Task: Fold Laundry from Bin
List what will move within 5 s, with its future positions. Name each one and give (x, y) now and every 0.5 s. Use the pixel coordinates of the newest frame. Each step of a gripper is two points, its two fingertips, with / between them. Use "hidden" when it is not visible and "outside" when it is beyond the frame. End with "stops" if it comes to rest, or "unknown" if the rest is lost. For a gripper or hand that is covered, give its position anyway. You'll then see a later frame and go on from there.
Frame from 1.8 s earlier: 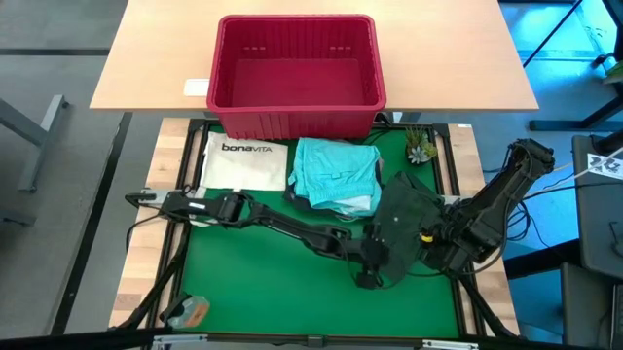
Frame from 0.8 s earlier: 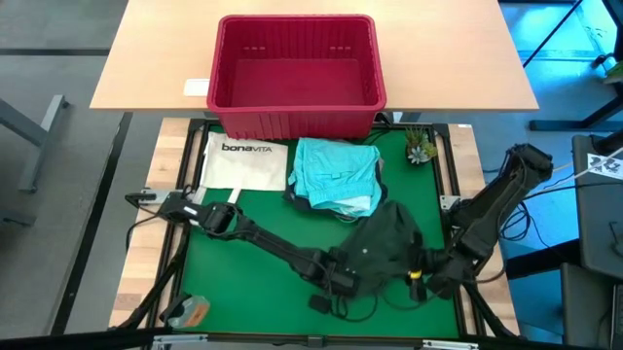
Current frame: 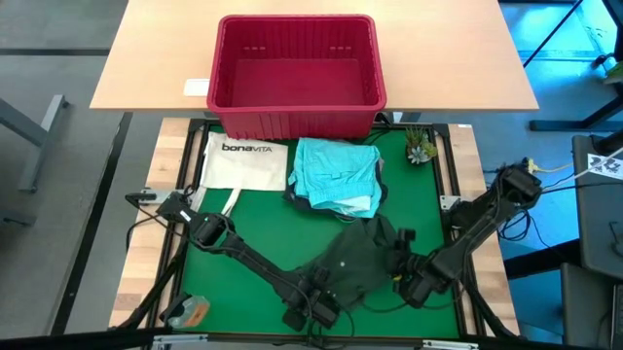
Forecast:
left gripper: (336, 295)/(336, 297) (336, 295)/(336, 297) (336, 295)/(336, 297) (336, 295)/(336, 297) (336, 295)/(336, 297) (334, 293)/(338, 299) (333, 289)/(344, 299) (327, 287)/(345, 296) (312, 288)/(334, 289) (303, 283)/(324, 280) (303, 279)/(317, 276)
right gripper: (377, 259)/(378, 256) (375, 260)/(380, 251) (372, 270)/(385, 257) (373, 272)/(389, 259) (376, 273)/(393, 259) (378, 272)/(395, 258) (379, 272)/(395, 258) (378, 273)/(395, 259) (377, 273)/(394, 261) (376, 273)/(391, 261) (375, 271)/(387, 261)

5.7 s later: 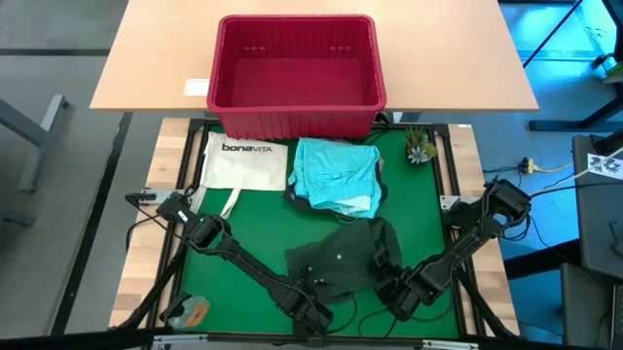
dark green shorts: (344, 261) (343, 261) (343, 261) (344, 262) (346, 262) (346, 260) (348, 254) (355, 236) (355, 211) (352, 199) (349, 186)
left gripper: (303, 272)/(307, 271) (303, 272)/(306, 271) (303, 272)/(306, 271) (303, 271)/(306, 270) (303, 270)/(306, 269) (303, 263)/(306, 262) (306, 251)/(309, 251) (311, 227)/(313, 227) (311, 201)/(314, 201) (311, 187)/(314, 187) (310, 176)/(313, 176)
right gripper: (374, 268)/(383, 261) (374, 265)/(380, 261) (375, 264)/(378, 262) (376, 265)/(379, 263) (377, 265)/(380, 263) (379, 257)/(382, 255) (380, 245)/(383, 243) (381, 223)/(383, 220) (383, 198)/(383, 195) (384, 183)/(383, 181) (382, 172)/(379, 170)

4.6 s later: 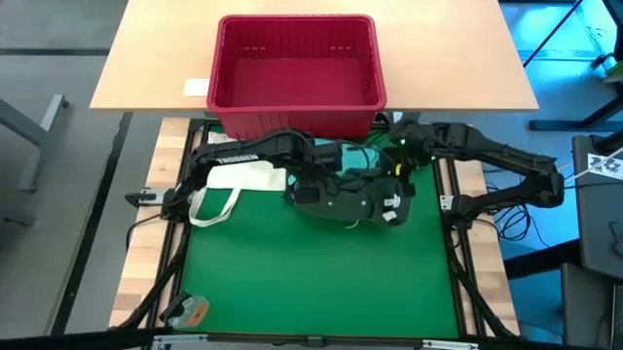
dark green shorts: (351, 196) (349, 184) (347, 171) (345, 166) stops
left gripper: (311, 185)/(313, 185) (310, 174)/(313, 174) (310, 162)/(312, 162) (308, 159)/(311, 159) (306, 159)/(312, 159) (303, 162)/(315, 162) (301, 167)/(315, 167) (299, 170)/(313, 170) (299, 169)/(314, 168) (302, 163)/(314, 159) (301, 156)/(311, 148)
right gripper: (385, 180)/(383, 178) (381, 170)/(379, 168) (378, 159)/(375, 157) (376, 157)/(373, 155) (375, 156)/(368, 153) (376, 157)/(364, 152) (368, 158)/(354, 151) (365, 160)/(352, 152) (372, 160)/(358, 151) (377, 160)/(364, 150) (382, 160)/(370, 148)

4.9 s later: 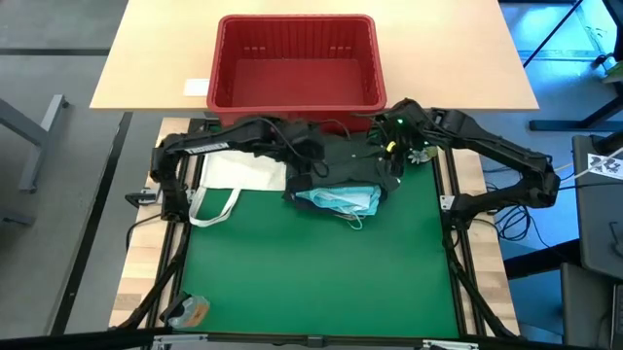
dark green shorts: (343, 162) (343, 162) (343, 162) (343, 162) (343, 162) (343, 162) (343, 162) (343, 162) (343, 163) (342, 173) (339, 200)
turquoise shorts: (336, 176) (336, 176) (336, 176) (336, 176) (336, 176) (336, 176) (336, 176) (336, 176) (336, 177) (337, 187) (337, 212)
dark navy folded garment: (335, 181) (335, 181) (335, 181) (335, 181) (335, 181) (335, 181) (335, 181) (335, 181) (335, 181) (335, 192) (335, 218)
left gripper: (304, 158)/(314, 152) (277, 144)/(284, 132) (247, 120)/(246, 108) (247, 102)/(244, 92) (266, 116)/(267, 107) (292, 142)/(299, 133) (311, 148)/(321, 142) (313, 159)/(329, 154) (321, 168)/(331, 163) (325, 182)/(329, 179) (326, 208)/(330, 205)
right gripper: (381, 160)/(369, 149) (385, 155)/(375, 142) (384, 144)/(376, 129) (369, 149)/(365, 133) (355, 185)/(357, 169) (350, 227)/(358, 211) (350, 230)/(362, 214) (361, 219)/(374, 202) (370, 228)/(383, 213) (372, 232)/(385, 216) (376, 230)/(389, 214)

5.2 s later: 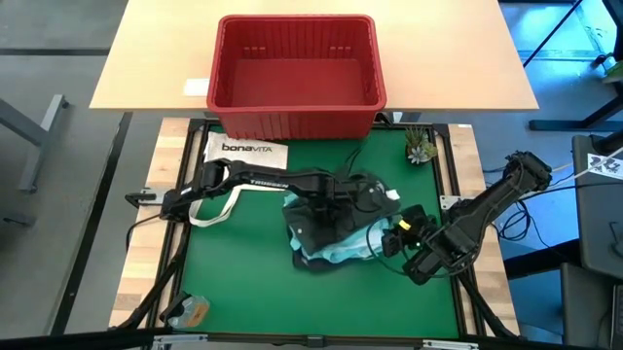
left gripper: (327, 220)/(331, 217) (326, 219)/(330, 215) (325, 218)/(330, 213) (320, 216)/(329, 207) (315, 202)/(324, 187) (311, 190)/(320, 173) (306, 181)/(320, 167) (300, 182)/(317, 169) (298, 191)/(315, 177) (301, 198)/(318, 183) (306, 206)/(322, 193)
right gripper: (378, 228)/(390, 212) (371, 221)/(382, 204) (365, 215)/(374, 197) (358, 213)/(367, 195) (366, 218)/(374, 200) (372, 224)/(380, 207) (375, 234)/(385, 216) (372, 243)/(384, 226) stops

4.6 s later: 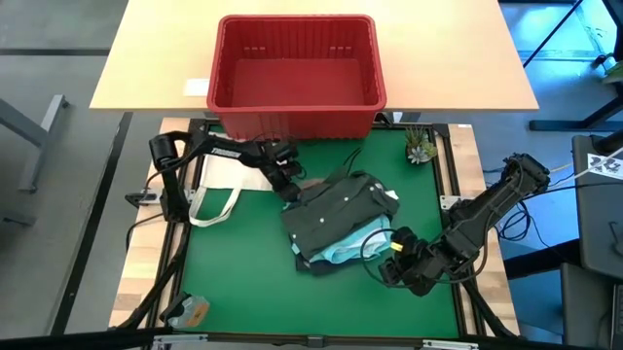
right gripper: (371, 245)/(383, 228) (372, 244)/(384, 227) (373, 243)/(385, 227) (372, 243)/(384, 227) (371, 244)/(383, 228) (371, 244)/(383, 228) (371, 244)/(383, 228) (372, 243)/(382, 230) (376, 242)/(384, 232) (382, 241)/(387, 234) (386, 240)/(388, 235)

